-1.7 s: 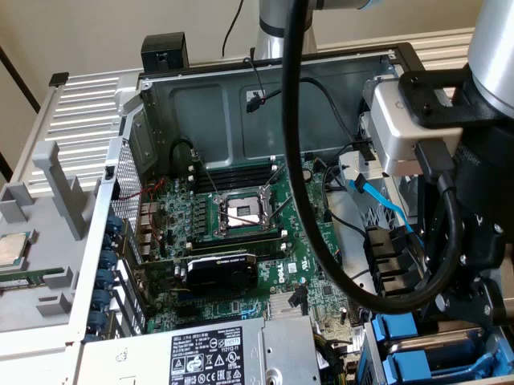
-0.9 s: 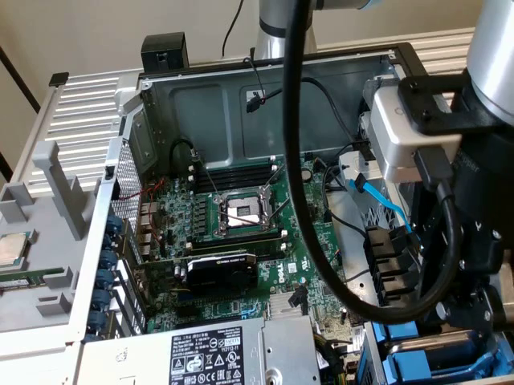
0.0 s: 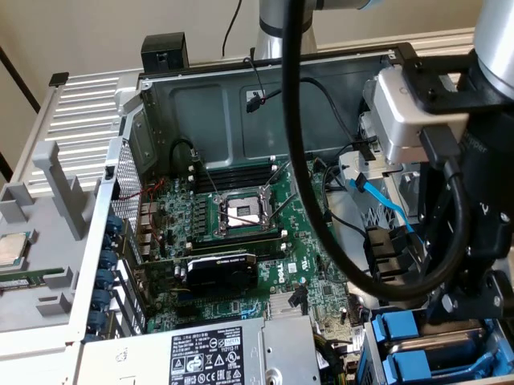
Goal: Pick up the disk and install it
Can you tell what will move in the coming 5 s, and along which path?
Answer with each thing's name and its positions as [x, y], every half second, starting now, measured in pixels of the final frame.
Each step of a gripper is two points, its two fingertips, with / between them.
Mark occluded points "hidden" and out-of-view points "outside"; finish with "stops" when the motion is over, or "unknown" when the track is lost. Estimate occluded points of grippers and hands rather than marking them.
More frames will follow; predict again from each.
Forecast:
black two-finger gripper: [430, 313]/[433, 318] [430, 311]/[433, 316] [430, 310]/[434, 315] [430, 310]/[434, 315] [431, 308]/[434, 313] [432, 306]/[435, 311] [432, 304]/[435, 309] stops

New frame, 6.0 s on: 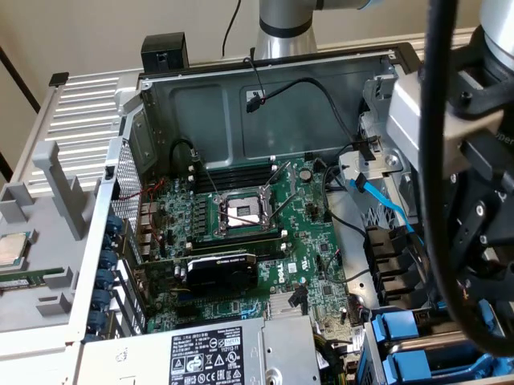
black two-finger gripper: [431, 302]/[436, 306] [431, 302]/[436, 306] [430, 302]/[436, 305] [431, 302]/[437, 305] [431, 302]/[438, 304] [432, 301]/[439, 303] [433, 300]/[440, 303] [435, 299]/[442, 302] [436, 299]/[443, 301] [436, 296]/[443, 298] [435, 293]/[443, 295]

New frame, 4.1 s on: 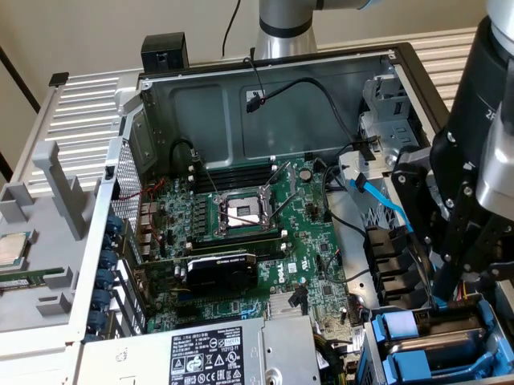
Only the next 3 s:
black two-finger gripper: [436, 298]/[443, 301] [435, 295]/[443, 298] [435, 292]/[443, 294] [434, 289]/[442, 291] stops

